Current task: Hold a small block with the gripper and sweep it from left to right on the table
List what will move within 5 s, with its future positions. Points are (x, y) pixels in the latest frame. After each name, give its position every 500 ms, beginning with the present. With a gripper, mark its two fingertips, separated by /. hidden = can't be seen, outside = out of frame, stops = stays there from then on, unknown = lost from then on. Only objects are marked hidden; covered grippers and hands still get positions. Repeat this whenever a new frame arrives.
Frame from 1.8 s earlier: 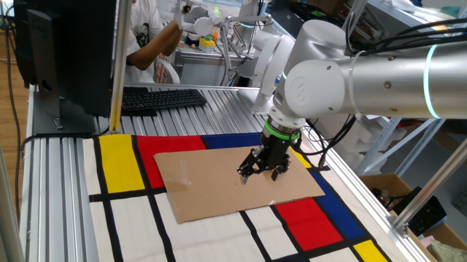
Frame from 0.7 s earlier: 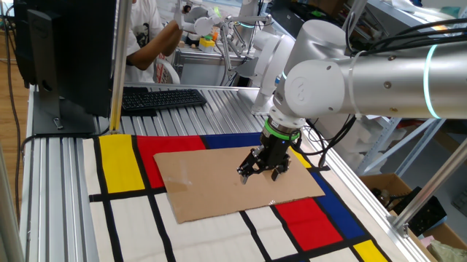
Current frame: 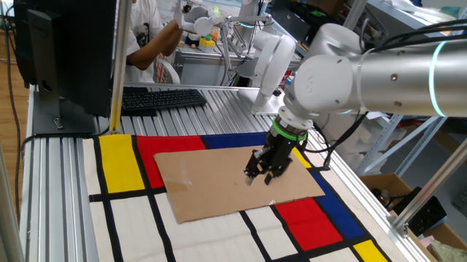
gripper: (245, 184)/(267, 183) (253, 185)/(257, 185) (255, 184)/(255, 184) (256, 183)/(256, 183) (255, 174)/(255, 174) (259, 164)/(259, 164) (265, 160)/(265, 160) (272, 156)/(272, 156) (279, 152)/(279, 152) (283, 150)/(283, 150) (287, 149)/(287, 149)

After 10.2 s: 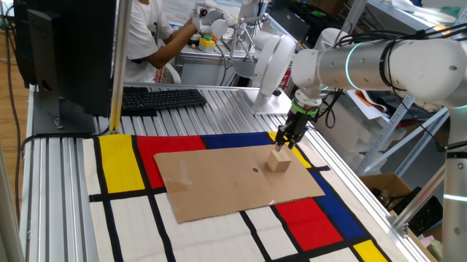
gripper: (278, 151)/(288, 149) (275, 150)/(291, 147) (274, 151)/(290, 148) (273, 152)/(290, 150) (272, 153)/(289, 151) (271, 154)/(289, 152) (268, 155)/(289, 152) (268, 157)/(289, 154) stops

